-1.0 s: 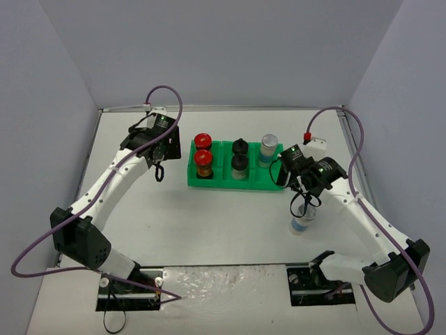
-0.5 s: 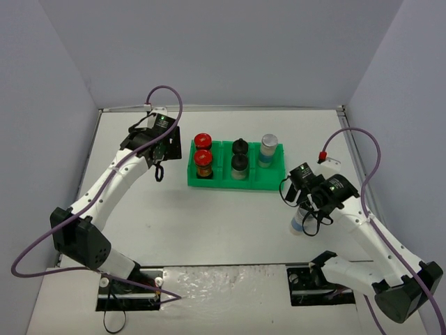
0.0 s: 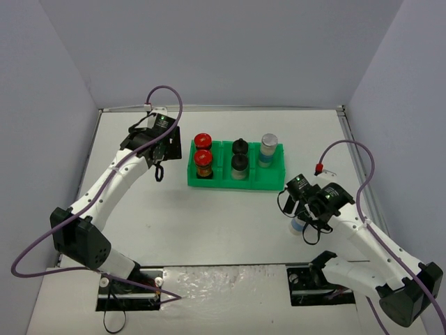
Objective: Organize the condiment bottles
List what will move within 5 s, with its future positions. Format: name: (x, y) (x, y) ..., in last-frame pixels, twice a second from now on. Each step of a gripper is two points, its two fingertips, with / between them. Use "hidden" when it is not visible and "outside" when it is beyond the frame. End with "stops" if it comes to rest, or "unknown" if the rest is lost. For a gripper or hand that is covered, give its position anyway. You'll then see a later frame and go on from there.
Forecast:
silver-capped shaker with blue label: (302, 219) (302, 219) (302, 219) (296, 206) (284, 182) (272, 171) (268, 169) (265, 166) stops
robot's right gripper: (292, 211)/(316, 221) (290, 213)/(311, 223) (294, 213)/(307, 220) (293, 209)/(306, 216) (279, 177)/(293, 182) (264, 165)/(277, 168) (262, 159)/(274, 161) (257, 162)/(269, 164) (256, 164)/(269, 167) (255, 164)/(270, 167) (253, 164)/(273, 168)

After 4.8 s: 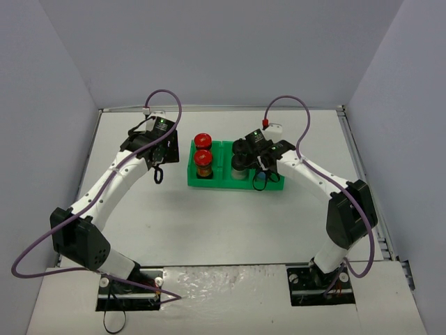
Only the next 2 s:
robot's right gripper: (253, 165)/(272, 168) (252, 162)/(276, 166) (258, 145)/(285, 151) (270, 157)/(296, 164) (273, 157)/(299, 164)

